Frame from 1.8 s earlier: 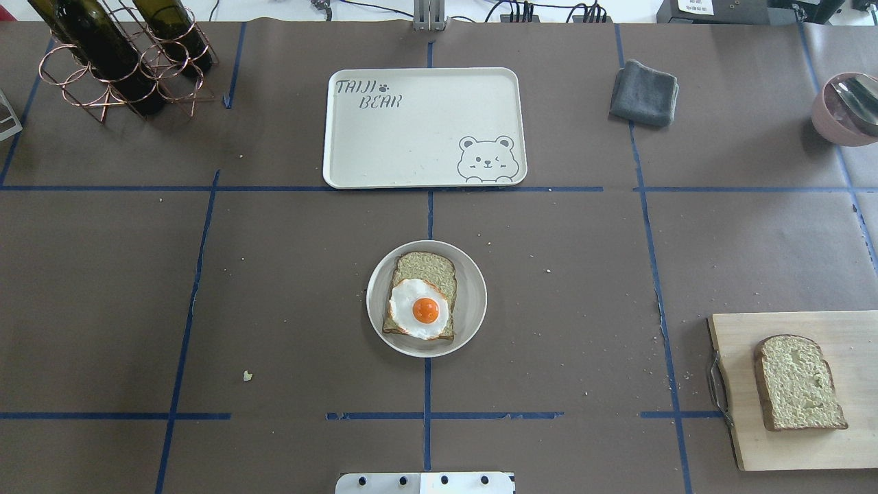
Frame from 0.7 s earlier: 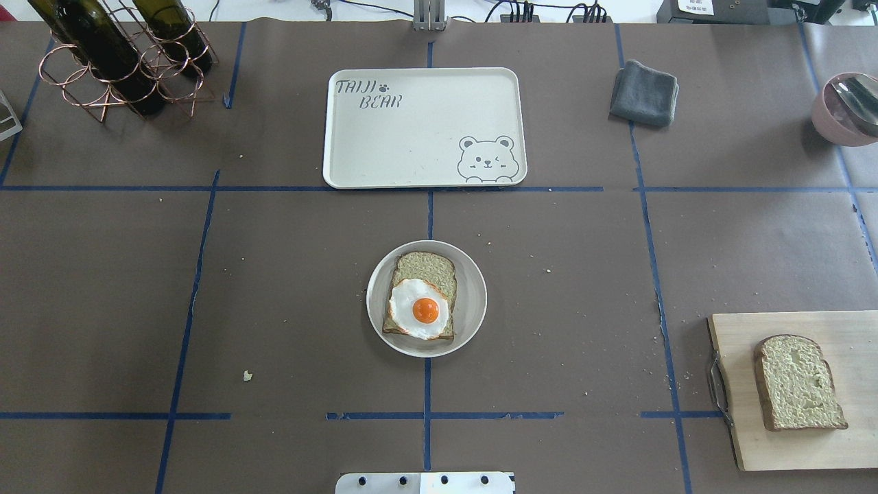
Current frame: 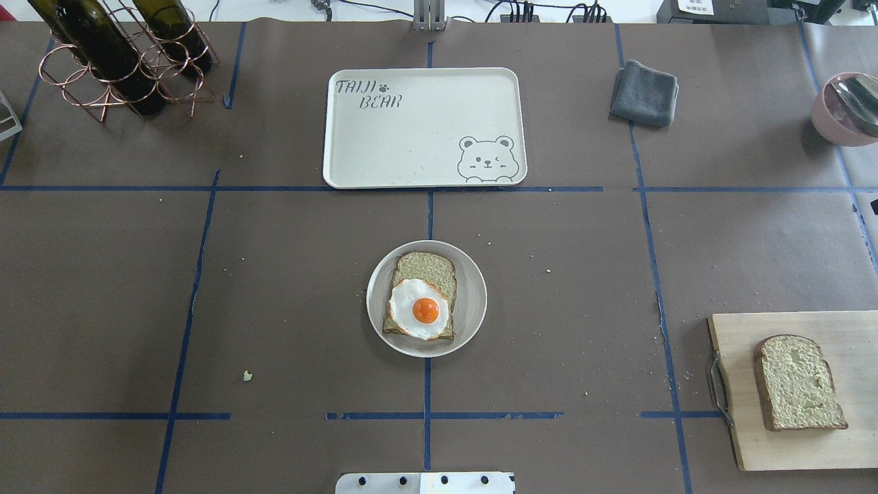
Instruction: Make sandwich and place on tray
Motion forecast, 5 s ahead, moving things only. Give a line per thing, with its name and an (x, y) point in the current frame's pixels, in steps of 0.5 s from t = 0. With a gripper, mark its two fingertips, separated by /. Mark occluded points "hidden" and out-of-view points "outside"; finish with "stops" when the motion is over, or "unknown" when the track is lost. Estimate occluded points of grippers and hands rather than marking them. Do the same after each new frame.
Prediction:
top bread slice: (800, 383) (800, 383) (800, 383) (800, 383) (800, 383) (800, 383) (802, 383) (799, 378) (794, 373) (742, 319) (595, 286)
robot's right gripper: (874, 212)/outside (832, 270)/(877, 270) (814, 329)/(861, 331) (814, 368)/(857, 367) (810, 380)/(848, 381) (813, 384)/(845, 385) (819, 385)/(835, 385) (820, 385)/(825, 385) (822, 374)/(825, 374) (779, 321)/(781, 322) (621, 283)/(624, 284)

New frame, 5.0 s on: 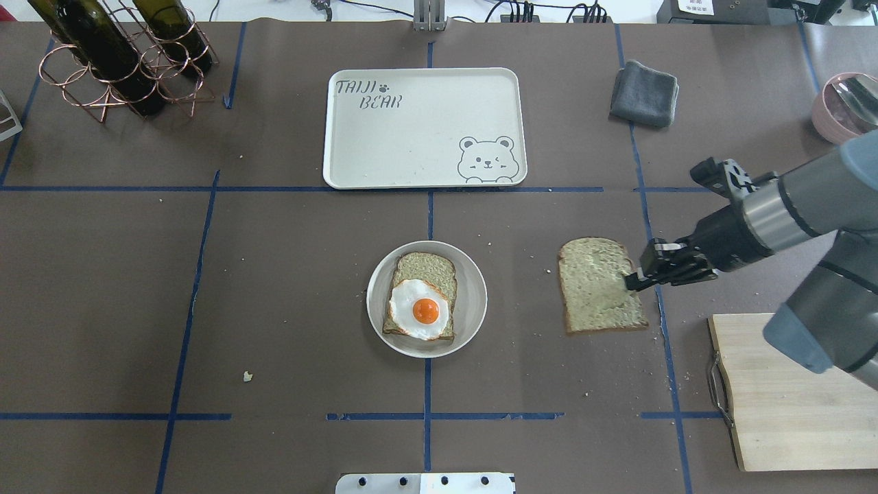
top bread slice: (601, 285) (479, 293) (431, 293) (419, 294) stops
robot's left gripper: outside outside outside outside outside outside outside (80, 206)/(127, 199) (255, 255)/(299, 245) (342, 309)/(372, 304) (356, 319)/(379, 315)
robot's right gripper: (629, 284)/(632, 285) (503, 291)/(507, 292) (456, 294)/(459, 295) (450, 297)/(454, 298) (449, 299)/(452, 300) (445, 296)/(456, 301) (431, 281)/(477, 302) (484, 266)/(531, 291) (547, 254)/(593, 281) (568, 253)/(614, 278) (576, 253)/(622, 277)

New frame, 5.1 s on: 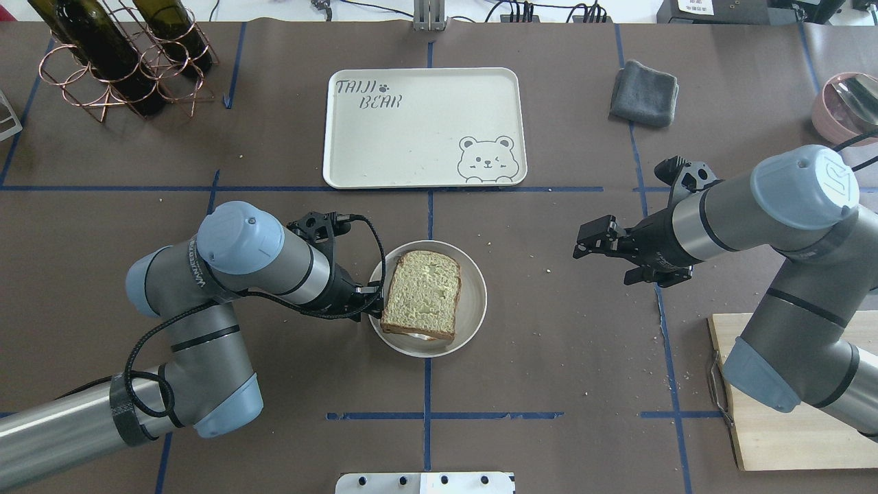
top bread slice: (421, 295) (421, 295) (422, 295) (428, 291) (439, 236) (451, 170) (442, 128) (435, 117) stops
round white plate: (427, 299) (427, 299) (427, 299) (432, 296) (441, 245) (455, 177) (446, 133) (438, 122) stops
bottom bread slice: (421, 296) (421, 296) (422, 296) (426, 295) (437, 244) (451, 178) (443, 135) (437, 124) stops
fried egg: (418, 309) (418, 309) (419, 309) (425, 306) (438, 253) (455, 184) (447, 140) (441, 130) stops
robot's left gripper: (357, 318)/(378, 314) (363, 313)/(379, 310) (368, 306)/(379, 304) (376, 301)/(380, 300) (385, 276)/(388, 273) (416, 210)/(418, 207) (410, 163)/(411, 161) (404, 160)/(406, 157) (400, 152)/(410, 138) (356, 153)/(366, 141) (239, 189)/(253, 182)
robot's right gripper: (577, 254)/(623, 277) (578, 254)/(624, 278) (578, 254)/(624, 278) (578, 254)/(624, 278) (589, 259)/(635, 282) (600, 261)/(647, 285) (606, 260)/(653, 285) (607, 260)/(654, 285) (606, 260)/(653, 285) (617, 255)/(664, 281) (717, 228)/(765, 249)

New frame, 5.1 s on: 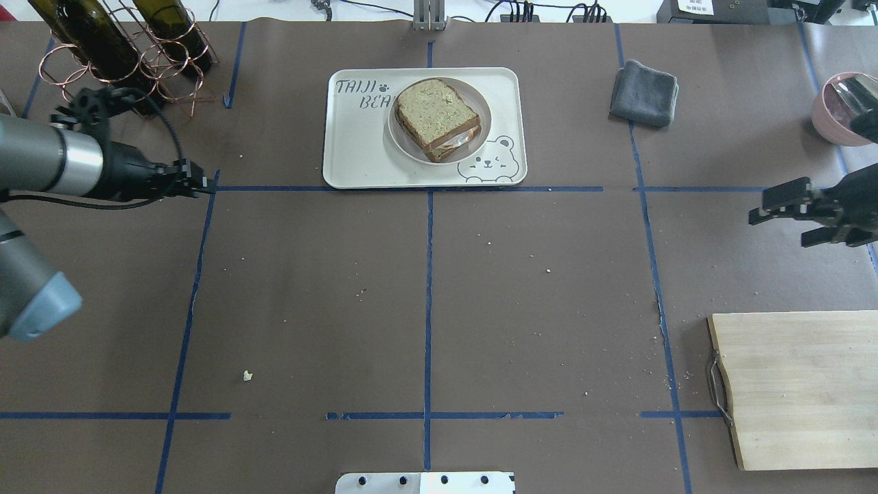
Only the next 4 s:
robot's left gripper: (195, 190)/(210, 186) outside/(2, 169) outside outside outside outside outside outside outside
robot's right gripper: (751, 219)/(800, 239) outside outside outside outside outside outside outside outside

